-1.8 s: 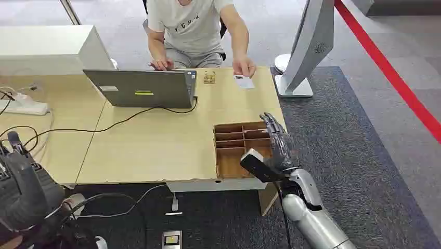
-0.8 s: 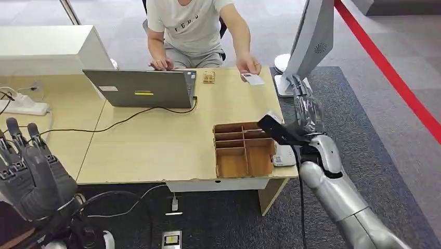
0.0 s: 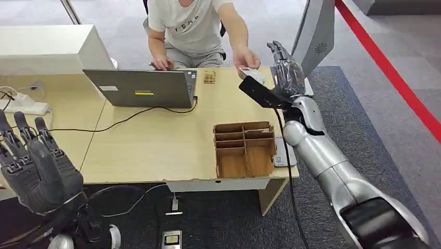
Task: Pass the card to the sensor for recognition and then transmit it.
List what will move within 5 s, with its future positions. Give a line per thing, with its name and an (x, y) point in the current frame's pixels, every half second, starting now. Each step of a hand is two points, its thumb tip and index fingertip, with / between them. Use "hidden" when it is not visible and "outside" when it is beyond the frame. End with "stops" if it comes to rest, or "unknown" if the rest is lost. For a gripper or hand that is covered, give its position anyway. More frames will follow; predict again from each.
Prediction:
white ID card: (252, 74) (255, 83) (257, 84) (259, 85) (275, 79) (310, 92) (331, 118) (316, 134) (295, 144) (295, 149) (293, 155)
left robot hand: (34, 142)/(39, 119) (32, 143)/(38, 118) (28, 144)/(33, 119) (25, 144)/(28, 122) (19, 144)/(23, 125) (5, 150)/(5, 135) (2, 165)/(1, 151) (3, 166)/(1, 153) (3, 164)/(1, 147) (4, 162)/(2, 143) (5, 162)/(2, 143)
right robot hand: (263, 82)/(269, 44) (258, 87)/(265, 55) (261, 88)/(260, 79) (261, 88)/(259, 83) (277, 84)/(275, 77) (310, 97)/(308, 89) (330, 123)/(328, 114) (315, 140)/(312, 130) (295, 149)/(291, 139) (296, 155)/(292, 145) (294, 161)/(290, 152)
human hand on the right: (253, 67)/(243, 75) (252, 76)/(243, 80) (253, 79)/(243, 82) (248, 74)/(243, 78) (238, 78)/(240, 84) (223, 58)/(226, 65) (200, 14)/(200, 13) (195, 6)/(193, 1) (197, 5)/(195, 0) (200, 4)/(199, 0) (204, 3)/(205, 0)

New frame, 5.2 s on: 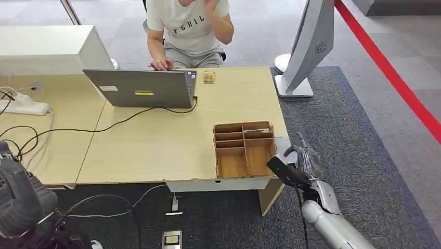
white ID card: (288, 158) (280, 164) (286, 166) (283, 157) (283, 144) (306, 105) (287, 65) (266, 67) (248, 64) (228, 61) (225, 74)
wooden desk organizer: (244, 150) (245, 150) (243, 149) (240, 148) (232, 146) stops
tan card: (256, 131) (258, 131) (256, 130) (252, 129) (245, 127) stops
left robot hand: (5, 162)/(3, 143) (6, 162)/(2, 143) (5, 161)/(1, 142) (5, 161)/(2, 143) (6, 162)/(2, 144) (8, 158)/(6, 141) (17, 149)/(18, 129) (24, 147)/(27, 126) (26, 147)/(29, 126) (20, 149)/(21, 131) (10, 156)/(7, 144)
right robot hand: (290, 164)/(285, 155) (282, 169)/(277, 161) (287, 171)/(283, 164) (284, 161)/(279, 153) (283, 149)/(276, 139) (305, 111)/(300, 100) (287, 72)/(282, 61) (270, 72)/(265, 63) (263, 76)/(264, 55) (261, 88)/(269, 50) (265, 117)/(267, 83)
human hand on the right: (206, 2)/(208, 0) outside outside outside outside (221, 21)/(225, 18) (252, 56)/(260, 71) (262, 60)/(264, 64) (248, 59)/(249, 58) (230, 56)/(227, 61) (231, 66)/(226, 72)

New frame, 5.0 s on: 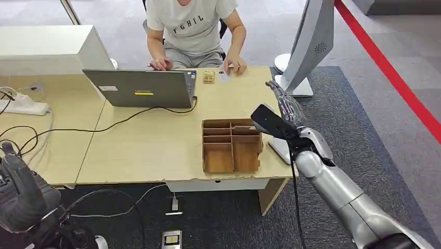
tan card: (245, 127) (245, 127) (245, 127) (245, 127) (245, 128) (245, 129) (246, 131) (246, 131) (245, 130) (245, 108) (244, 75)
left robot hand: (10, 156)/(7, 144) (3, 164)/(2, 147) (3, 162)/(1, 146) (6, 156)/(4, 143) (10, 155)/(8, 142) (10, 155)/(9, 141) (11, 155)/(9, 140) (14, 154)/(12, 138) (16, 153)/(14, 137) (17, 153)/(15, 136) (20, 152)/(19, 134)
right robot hand: (265, 117)/(267, 83) (265, 126)/(261, 93) (256, 134)/(252, 96) (244, 136)/(241, 100) (241, 136)/(240, 107) (243, 136)/(242, 117) (244, 136)/(244, 127) (245, 136)/(240, 131) (244, 134)/(237, 130) (247, 109)/(241, 105) (250, 72)/(244, 69)
human hand on the right: (231, 66)/(226, 72) (233, 79)/(239, 88) (233, 81)/(241, 91) (233, 81)/(240, 91) (233, 81)/(240, 91) (233, 81)/(240, 91) (233, 81)/(240, 91) (233, 81)/(240, 90) (233, 81)/(240, 90) (233, 81)/(240, 89) (230, 73)/(238, 82)

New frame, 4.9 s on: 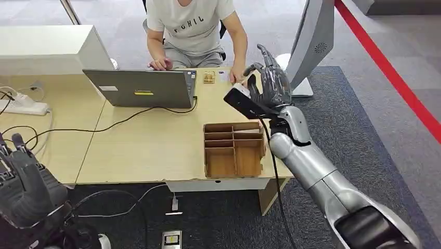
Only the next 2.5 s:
tan card: (246, 80) (238, 57) (235, 71) (229, 66) (226, 66) (226, 69)
left robot hand: (18, 153)/(17, 136) (28, 149)/(31, 129) (30, 147)/(34, 128) (34, 147)/(38, 128) (33, 148)/(35, 131) (28, 149)/(28, 137)
right robot hand: (252, 76)/(245, 74) (244, 54)/(238, 51) (240, 69)/(235, 67) (241, 81)/(244, 56) (244, 87)/(253, 46) (247, 86)/(260, 41)
human hand on the right: (232, 80)/(238, 88) (223, 42)/(234, 56) (235, 65)/(241, 63) (232, 61)/(236, 62) (230, 62)/(233, 65) (232, 65)/(233, 69)

